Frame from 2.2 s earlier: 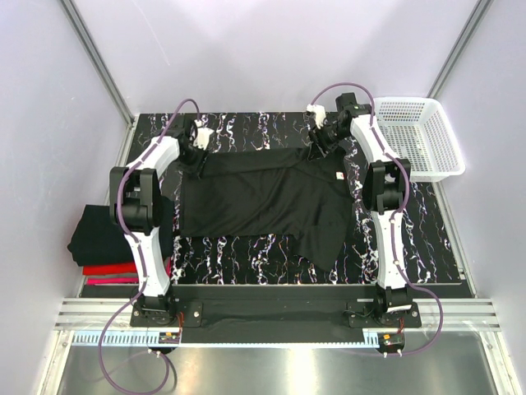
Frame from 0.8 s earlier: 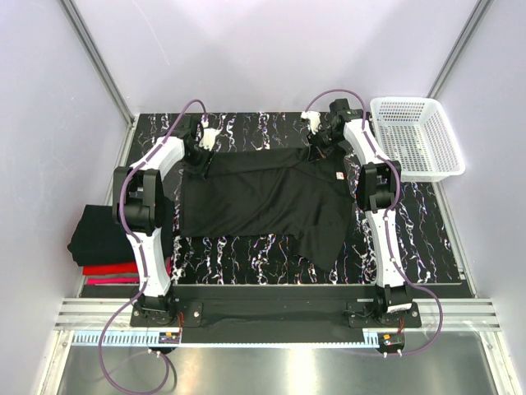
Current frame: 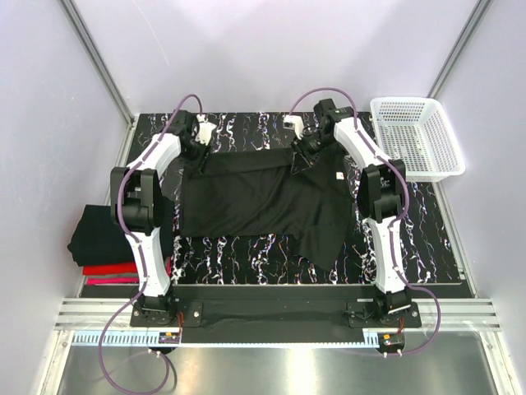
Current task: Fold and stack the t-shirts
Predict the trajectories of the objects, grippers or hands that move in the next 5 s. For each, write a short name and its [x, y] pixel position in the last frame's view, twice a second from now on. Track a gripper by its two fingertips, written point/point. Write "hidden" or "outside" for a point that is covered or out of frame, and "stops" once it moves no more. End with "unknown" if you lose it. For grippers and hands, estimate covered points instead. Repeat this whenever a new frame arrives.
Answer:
black t-shirt with small label: [272, 198] [272, 198] [272, 198] [273, 190] [274, 188] [274, 188] [274, 188] [274, 188] [274, 188] [274, 187] [277, 184]
left gripper: [202, 172]/[196, 169] [200, 163]/[191, 160] [198, 163]/[192, 160] [199, 158]/[192, 155] [201, 155]/[193, 151] [202, 151]/[193, 147] [202, 152]/[193, 147] [202, 154]/[193, 150] [201, 156]/[193, 152] [202, 155]/[194, 151] [204, 152]/[196, 148]
right gripper: [292, 174]/[304, 170] [310, 155]/[320, 153] [332, 158]/[340, 156] [337, 152]/[343, 151] [337, 148]/[344, 148] [336, 146]/[344, 146] [337, 152]/[345, 151] [339, 144]/[348, 143] [336, 140]/[345, 140] [334, 149]/[342, 148] [337, 147]/[344, 146]

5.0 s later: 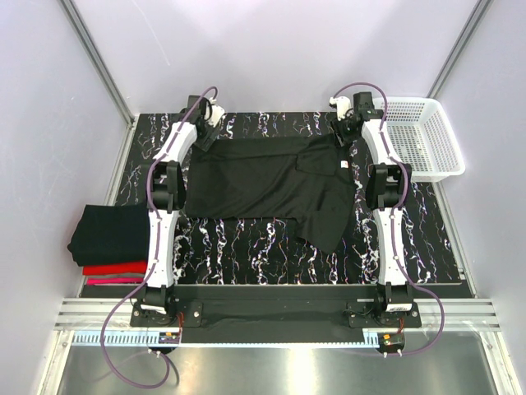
left gripper: [204, 151]/[196, 147] [202, 140]/[192, 137] [197, 160]/[187, 155] [201, 168]/[189, 163] [204, 172]/[191, 165] stops
right gripper: [337, 146]/[344, 146] [339, 143]/[348, 142] [337, 158]/[347, 157] [330, 177]/[343, 176] [329, 173]/[342, 174] [331, 173]/[343, 173] [333, 173]/[343, 173] [333, 168]/[342, 168] [331, 168]/[341, 168] [327, 167]/[338, 168] [325, 169]/[337, 169]

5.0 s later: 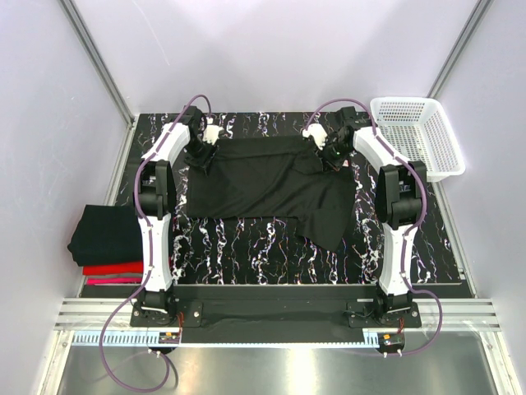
black t-shirt with small label: [277, 184] [277, 184] [277, 184] [277, 184] [277, 184] [277, 184] [277, 184] [277, 184] [277, 183] [275, 177] [273, 170]
left gripper: [206, 174]/[193, 166] [205, 173]/[192, 166] [201, 176]/[187, 168] [198, 189]/[184, 181] [193, 199]/[180, 190] [188, 208]/[175, 200] [189, 210]/[178, 202] [190, 217]/[182, 207] [190, 218]/[185, 212] [188, 206]/[184, 202] [185, 190]/[181, 186]
right gripper: [325, 170]/[337, 170] [325, 183]/[339, 182] [336, 210]/[352, 210] [340, 252]/[355, 249] [339, 248]/[354, 245] [337, 244]/[353, 242] [337, 242]/[353, 241] [337, 241]/[352, 240] [340, 237]/[349, 237] [345, 214]/[351, 214] [350, 183]/[356, 184]

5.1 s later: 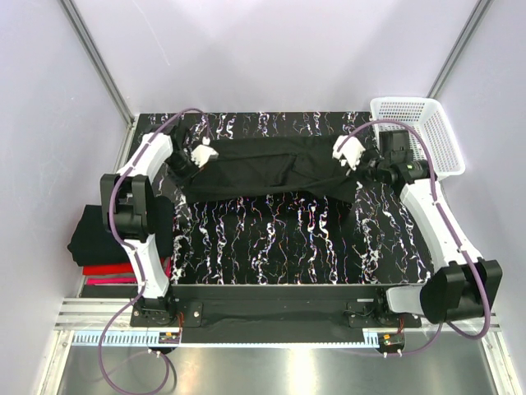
left gripper: [184, 186]/[180, 182] [188, 162]/[184, 159] [190, 162]/[186, 158] [190, 160]/[185, 156] [197, 161]/[189, 156] [204, 162]/[193, 156] [206, 168]/[196, 160] [205, 171]/[196, 163] stops
right gripper: [352, 174]/[357, 176] [343, 143]/[347, 144] [335, 133]/[339, 134] [328, 128]/[333, 129] [324, 133]/[332, 136] [321, 138]/[332, 142] [312, 147]/[324, 149] [307, 154]/[318, 154] [306, 155]/[317, 155] [298, 146]/[310, 149] [286, 124]/[300, 134]

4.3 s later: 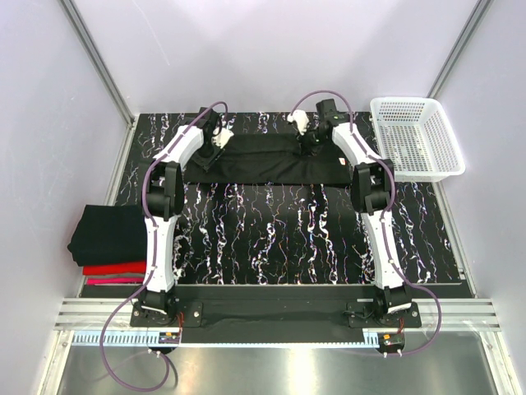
black t-shirt with small label: [270, 159] [270, 159] [270, 159] [270, 159] [270, 160] [273, 172] [274, 185] [274, 193] [275, 195] [277, 197] [280, 194]
left gripper: [205, 171]/[196, 163] [205, 173]/[195, 165] [201, 176]/[192, 168] [193, 180]/[188, 171] [194, 182]/[191, 176] [207, 208]/[205, 202] [229, 233]/[227, 225] [260, 243]/[258, 235] [275, 245]/[273, 238] [284, 252]/[281, 245] [297, 249]/[295, 241]
right gripper: [302, 154]/[313, 154] [290, 132]/[303, 139] [291, 124]/[305, 137] [301, 131]/[317, 148] [307, 138]/[321, 157] [317, 149]/[325, 164] [315, 152]/[319, 165] [305, 144]/[308, 155] [309, 135]/[312, 150] [308, 145]/[312, 159] [303, 135]/[301, 152]

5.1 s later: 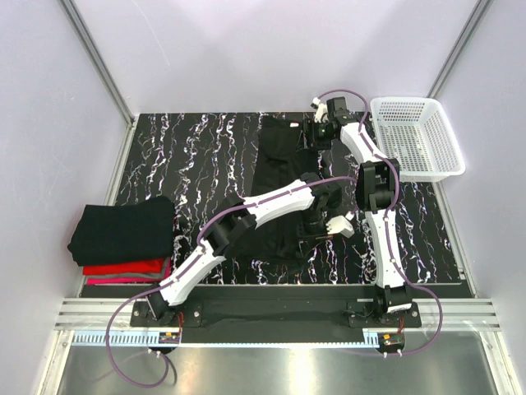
black t-shirt with small label: [281, 193] [282, 192] [284, 192] [284, 192] [284, 192] [284, 192] [284, 191] [284, 183] [284, 166] [284, 162] [284, 160]
left gripper: [301, 248]/[298, 240] [305, 245]/[302, 237] [315, 233]/[308, 220] [275, 241]/[263, 240] [251, 246]/[236, 253] [253, 248]/[243, 253] [253, 247]/[247, 250] [255, 223]/[251, 225] [259, 184]/[254, 185] [257, 166]/[253, 167] [254, 167]/[244, 171]
right gripper: [302, 132]/[298, 149] [301, 128]/[296, 145] [325, 120]/[324, 137] [318, 197]/[327, 211] [312, 248]/[326, 258] [310, 251]/[321, 257] [310, 249]/[318, 252] [313, 229]/[317, 232] [315, 192]/[320, 194] [313, 168]/[317, 170] [315, 165]/[327, 170]

